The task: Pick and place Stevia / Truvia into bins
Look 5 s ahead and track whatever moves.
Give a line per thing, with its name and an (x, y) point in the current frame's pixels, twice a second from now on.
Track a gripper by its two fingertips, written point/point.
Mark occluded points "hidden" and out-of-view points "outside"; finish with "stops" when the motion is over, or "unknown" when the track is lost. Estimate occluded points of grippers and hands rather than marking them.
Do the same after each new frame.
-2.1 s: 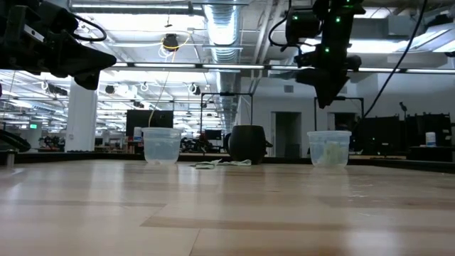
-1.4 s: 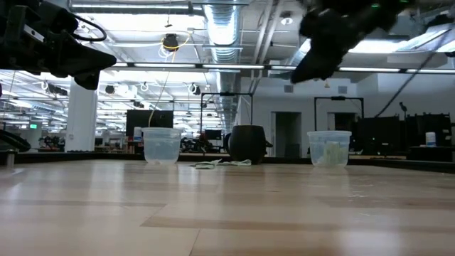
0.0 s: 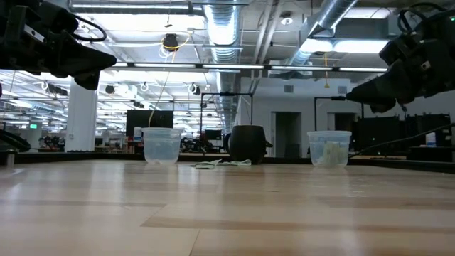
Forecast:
robot's left gripper: (115, 61)/(115, 61) (115, 61)/(115, 61) (115, 61)/(115, 61) (115, 61)/(115, 61) (117, 58)/(117, 58) (118, 53)/(118, 53) (117, 44)/(116, 44) (132, 45)/(132, 45) (163, 54)/(163, 54) (175, 51)/(175, 51) (179, 50)/(179, 51)
robot's right gripper: (353, 92)/(347, 97) (354, 75)/(347, 80) (370, 64)/(361, 70) (371, 65)/(362, 71) (362, 79)/(355, 83) (353, 97)/(349, 102) (347, 96)/(346, 102) (347, 94)/(348, 99) (350, 92)/(349, 97) stops

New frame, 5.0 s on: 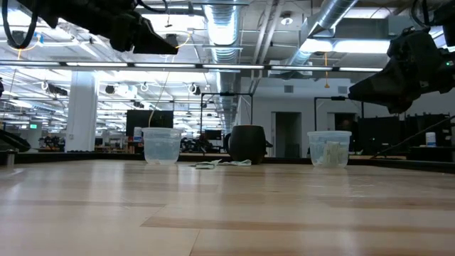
green and white sweetener packet: (205, 166) (205, 166) (205, 166) (205, 166) (205, 166) (205, 166) (205, 166) (205, 166) (205, 166) (205, 157) (196, 119)
robot's left gripper: (179, 50)/(179, 51) (195, 66)/(193, 66) (227, 96)/(223, 100) (216, 117)/(210, 118) (209, 121)/(204, 122) (209, 129)/(205, 129) (203, 148)/(198, 149) (206, 167)/(201, 169) (203, 172)/(198, 173) (199, 172)/(198, 172) (197, 104)/(197, 104)

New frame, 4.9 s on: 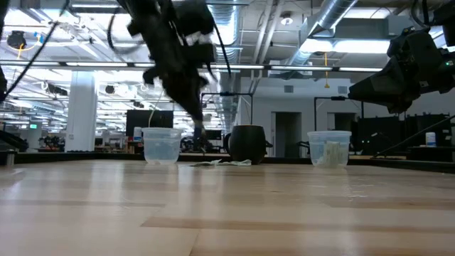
green and white sweetener packet: (201, 120) (176, 113) (161, 115) (161, 134) (161, 152) (161, 159) stops
robot's left gripper: (201, 119)/(201, 119) (166, 98)/(166, 98) (164, 112)/(164, 112) (165, 124)/(165, 125) (169, 121)/(168, 124) (205, 112)/(202, 114) (206, 124)/(203, 125) (209, 140)/(206, 141) (211, 143)/(209, 145) (206, 165)/(203, 167) (202, 167)/(200, 169)

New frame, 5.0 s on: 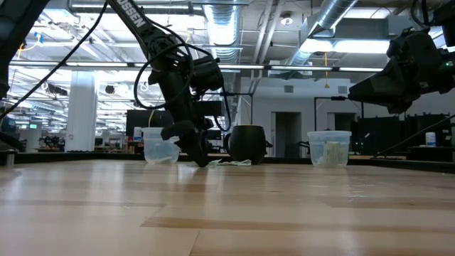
green and white sweetener packet: (202, 164) (196, 165) (187, 168) (187, 168) (187, 162) (184, 135) (180, 112) (166, 114) (164, 156) stops
robot's left gripper: (202, 167)/(200, 169) (196, 170)/(196, 170) (203, 139)/(203, 139) (195, 142)/(191, 143) (187, 171)/(180, 173) (176, 159)/(175, 159) (179, 106)/(179, 106) (164, 107)/(164, 107) (168, 106)/(169, 108) (225, 79)/(228, 77) (218, 125)/(222, 127)

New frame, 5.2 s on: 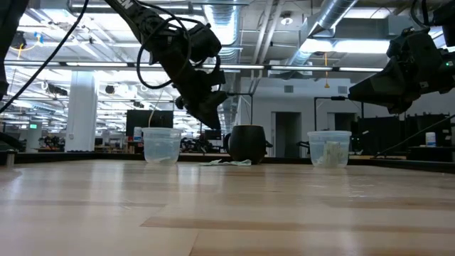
green and white sweetener packet: (161, 159) (161, 159) (160, 159) (150, 156) (139, 159) stops
green and white sweetener packet: (164, 159) (164, 159) (162, 159) (152, 156) (141, 158) stops
green and white sweetener packet: (213, 163) (213, 163) (213, 163) (213, 163) (213, 163) (215, 161) (207, 157) (174, 97) (145, 94) (140, 126) (139, 151)
clear plastic bin: (162, 146) (162, 146) (161, 144) (155, 142) (139, 144) stops
robot's left gripper: (215, 128)/(219, 130) (209, 138)/(213, 139) (207, 155)/(211, 157) (208, 159)/(212, 162) (205, 159)/(208, 162) (206, 166)/(209, 168) (204, 164)/(204, 164) (175, 95)/(176, 95) (136, 97)/(137, 98) (141, 114)/(142, 116) (147, 114)/(149, 118)

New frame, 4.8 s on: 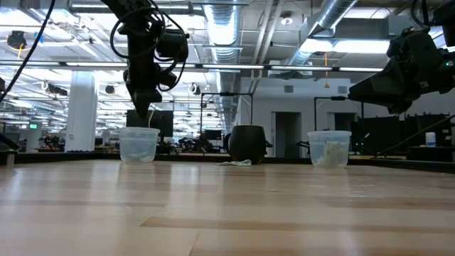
robot's left gripper: (142, 114)/(143, 118) (192, 106)/(193, 108) (254, 93)/(258, 95) (234, 119)/(238, 120) (229, 144)/(233, 146) (224, 149)/(226, 151) (224, 162)/(225, 164) (222, 163)/(224, 166) (229, 152)/(231, 156) (226, 152)/(228, 155) (219, 155)/(220, 158)

